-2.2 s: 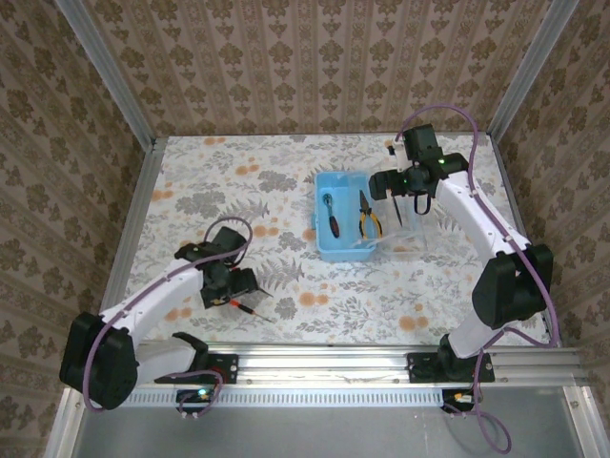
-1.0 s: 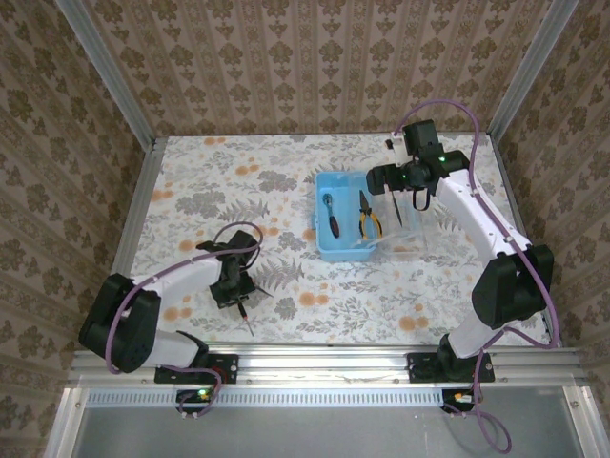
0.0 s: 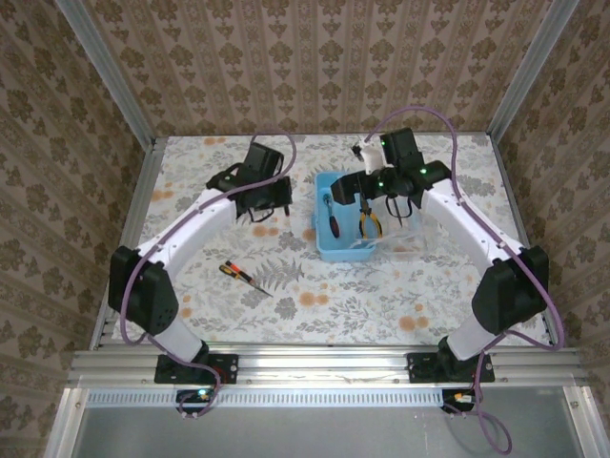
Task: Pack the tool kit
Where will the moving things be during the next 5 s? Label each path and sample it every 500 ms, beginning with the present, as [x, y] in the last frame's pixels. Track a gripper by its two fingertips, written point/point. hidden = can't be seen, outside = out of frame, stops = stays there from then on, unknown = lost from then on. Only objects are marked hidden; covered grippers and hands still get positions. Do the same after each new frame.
orange and black screwdriver: [288, 211] [306, 187] [314, 186] [322, 186] [359, 172] [416, 185] [419, 194] stops
robot's left gripper: [284, 196]/[285, 196] [309, 166]/[310, 165] [320, 169]/[321, 169] [313, 169]/[323, 165] [245, 176]/[274, 164] [219, 222]/[251, 212] [219, 224]/[251, 214] [216, 226]/[249, 217] [221, 241]/[245, 236] [225, 265]/[246, 261] [230, 262]/[251, 258]
robot's right gripper: [335, 190]/[361, 182] [319, 194]/[333, 187] [316, 186]/[321, 184] [319, 184]/[320, 183] [357, 178]/[359, 177] [417, 187]/[418, 187] [418, 197]/[421, 196] [414, 196]/[424, 195] [392, 189]/[428, 179] [386, 189]/[421, 179] [386, 194]/[421, 183]

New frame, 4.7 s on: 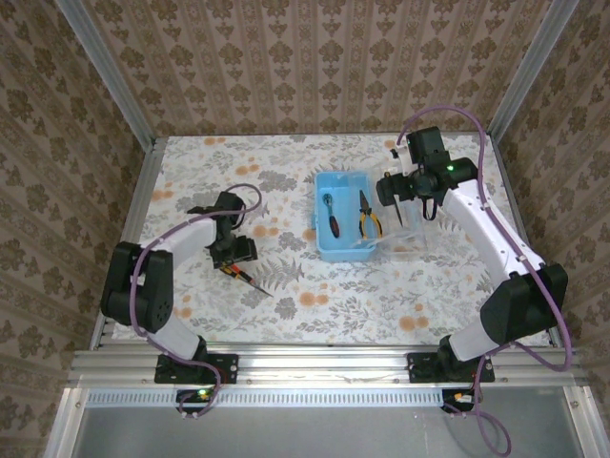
orange and black screwdriver: [245, 277] [249, 273] [254, 265] [254, 268] [251, 269] [248, 269] [284, 223] [319, 177] [326, 178] [353, 172] [381, 168]
robot's left gripper: [229, 264]/[250, 260] [234, 257]/[254, 253] [233, 248]/[254, 245] [237, 262]/[252, 259] [239, 261]/[244, 260] [247, 254]/[249, 253] [279, 202]/[280, 201] [317, 157]/[318, 157] [323, 157]/[324, 157] [315, 165]/[327, 162] [238, 194]/[270, 188]
robot's right gripper: [386, 191]/[421, 181] [386, 194]/[421, 183] [386, 194]/[421, 183] [385, 194]/[420, 183] [385, 194]/[419, 183] [385, 195]/[419, 184] [369, 196]/[402, 187] [321, 197]/[340, 187] [320, 185]/[327, 181] [323, 183]/[325, 182] [392, 174]/[395, 173]

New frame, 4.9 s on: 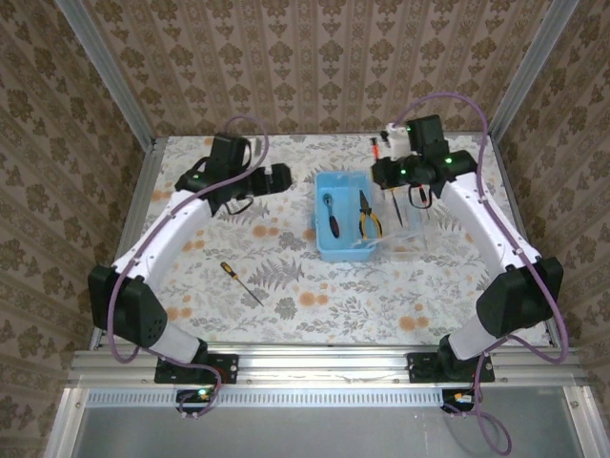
orange and black screwdriver: [378, 166] [393, 178] [409, 191] [415, 196] stops
slim yellow and black screwdriver: [241, 283] [241, 283] [241, 283] [241, 283] [241, 283] [241, 283] [240, 285] [238, 286] [237, 287] [244, 274] [272, 234]
robot's left gripper: [255, 184]/[287, 178] [215, 219]/[250, 216] [211, 241]/[246, 239] [212, 242]/[246, 239] [211, 249]/[245, 246] [216, 266]/[243, 263] [220, 274]/[241, 270] [228, 271]/[238, 270] [233, 270]/[237, 269] [236, 267]/[239, 267] [259, 210]/[262, 209]
robot's right gripper: [372, 173]/[375, 173] [413, 187]/[416, 186] [414, 200]/[417, 199] [412, 200]/[420, 198] [404, 195]/[434, 189] [395, 193]/[430, 185] [394, 193]/[429, 186] [393, 193]/[428, 185] [394, 193]/[429, 185] [393, 192]/[428, 184] [377, 190]/[409, 181]

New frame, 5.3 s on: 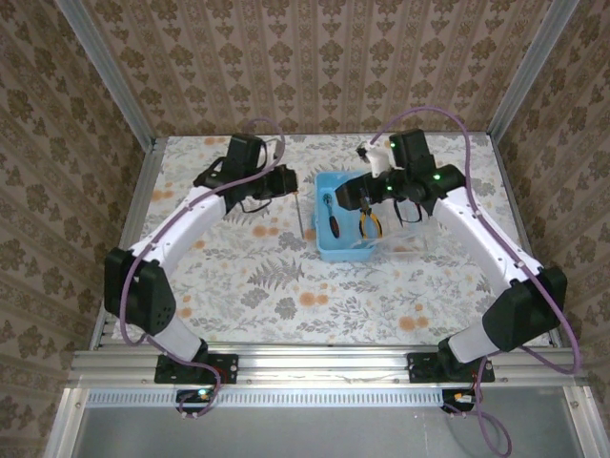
slim yellow and black screwdriver: [297, 205] [324, 193] [326, 193] [342, 188] [372, 187] [398, 190] [400, 193] stops
robot's left gripper: [293, 184]/[295, 183] [319, 175]/[321, 174] [321, 173]/[323, 172] [306, 181]/[325, 177] [231, 204]/[264, 202] [224, 222]/[258, 222] [226, 223]/[260, 223] [229, 222]/[263, 223] [233, 219]/[266, 219] [239, 218]/[272, 219] [252, 214]/[284, 217]
robot's right gripper: [339, 194]/[366, 182] [318, 205]/[333, 198] [322, 203]/[324, 202] [327, 200]/[328, 200] [383, 190]/[384, 190] [400, 195]/[400, 195] [401, 196]/[404, 195] [397, 195]/[403, 194] [416, 188]/[451, 190] [443, 195]/[477, 208] [444, 197]/[477, 209]

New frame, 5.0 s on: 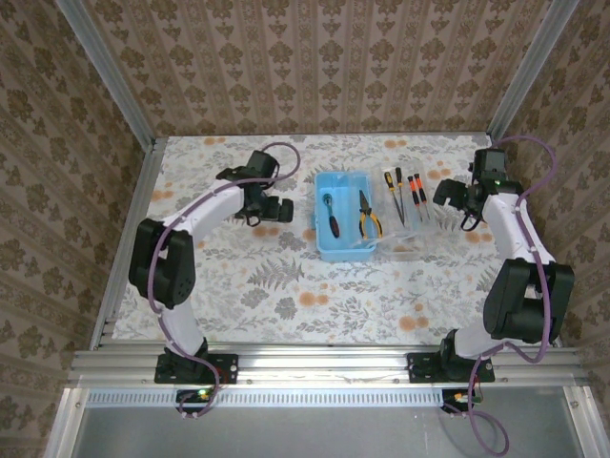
orange and black screwdriver: [422, 196] [422, 196] [422, 196] [422, 196] [416, 194] [405, 188] [389, 186] [378, 186] [371, 191] hidden hidden
orange and black screwdriver: [416, 198] [416, 198] [416, 198] [416, 198] [412, 196] [401, 190] [384, 188] [373, 188] [369, 192] hidden hidden
slim yellow and black screwdriver: [400, 196] [400, 196] [400, 196] [400, 196] [394, 194] [382, 190] [364, 188] [353, 188] [352, 190] [349, 191] [347, 192]
thick yellow and black screwdriver: [394, 198] [394, 198] [394, 198] [394, 198] [388, 196] [377, 192] [361, 191] [350, 191] [347, 192] stops
blue toolbox with clear lid: [368, 215] [368, 215] [368, 215] [368, 215] [366, 213] [364, 210] [362, 208] [360, 206] [360, 204] [360, 201] [356, 199]
robot's left gripper: [252, 214]/[284, 217] [263, 217]/[294, 220] [269, 216]/[299, 220] [271, 215]/[301, 219] [272, 217]/[302, 220] stops
robot's right gripper: [444, 197]/[477, 209] [441, 199]/[473, 212] [434, 197]/[457, 207] [417, 194]/[435, 202] [406, 196]/[422, 202] [393, 191]/[409, 196] [372, 190]/[394, 194] [358, 191]/[390, 193] [353, 195]/[386, 194] [349, 195]/[384, 190] [339, 194]/[373, 185]

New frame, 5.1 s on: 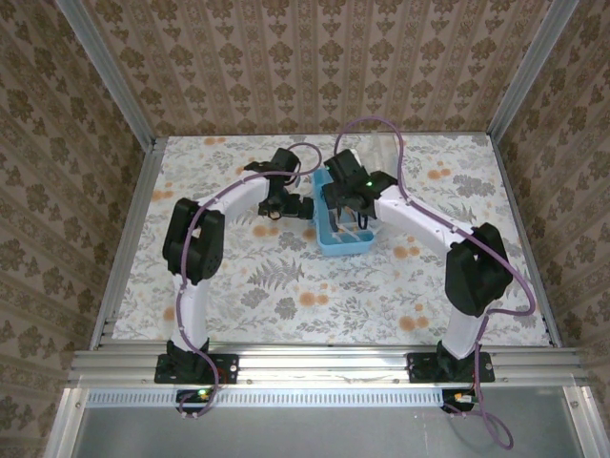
slim yellow and black screwdriver: [347, 193] [351, 198] hidden [353, 201] stops
thick yellow and black screwdriver: [343, 194] [347, 199] hidden [348, 202] stops
robot's left gripper: [276, 213]/[306, 217] [283, 216]/[312, 219] [286, 214]/[316, 218] [282, 217]/[312, 221] [271, 226]/[300, 226] [276, 229]/[302, 226] [288, 221]/[309, 211] [295, 222]/[318, 220] [298, 226]/[321, 246] [299, 216]/[321, 237] [297, 211]/[320, 230]
robot's right gripper: [335, 192]/[369, 183] [311, 209]/[341, 195] [285, 225]/[309, 207] [343, 170]/[373, 161] [354, 189]/[384, 186] [349, 197]/[378, 194] [352, 197]/[375, 196] stops

